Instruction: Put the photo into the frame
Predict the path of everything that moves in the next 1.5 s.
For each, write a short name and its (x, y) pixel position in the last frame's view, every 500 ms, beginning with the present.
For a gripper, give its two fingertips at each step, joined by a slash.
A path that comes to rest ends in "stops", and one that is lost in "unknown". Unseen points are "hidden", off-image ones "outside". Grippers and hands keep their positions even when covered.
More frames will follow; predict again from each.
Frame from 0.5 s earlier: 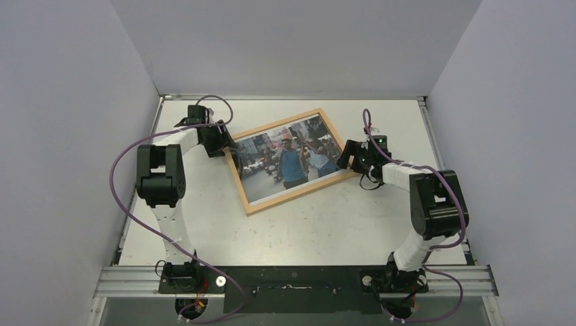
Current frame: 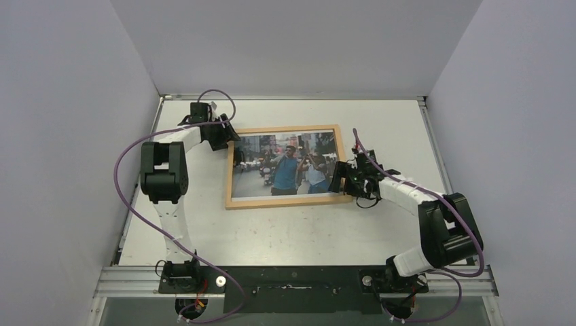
robot's left gripper: (230, 146)/(241, 140) (215, 154)/(237, 145) (193, 144)/(220, 134) (154, 165)/(186, 150)
robot's right gripper: (329, 189)/(350, 194) (353, 170)/(377, 180) (395, 143)/(425, 160) (435, 142)/(470, 164)

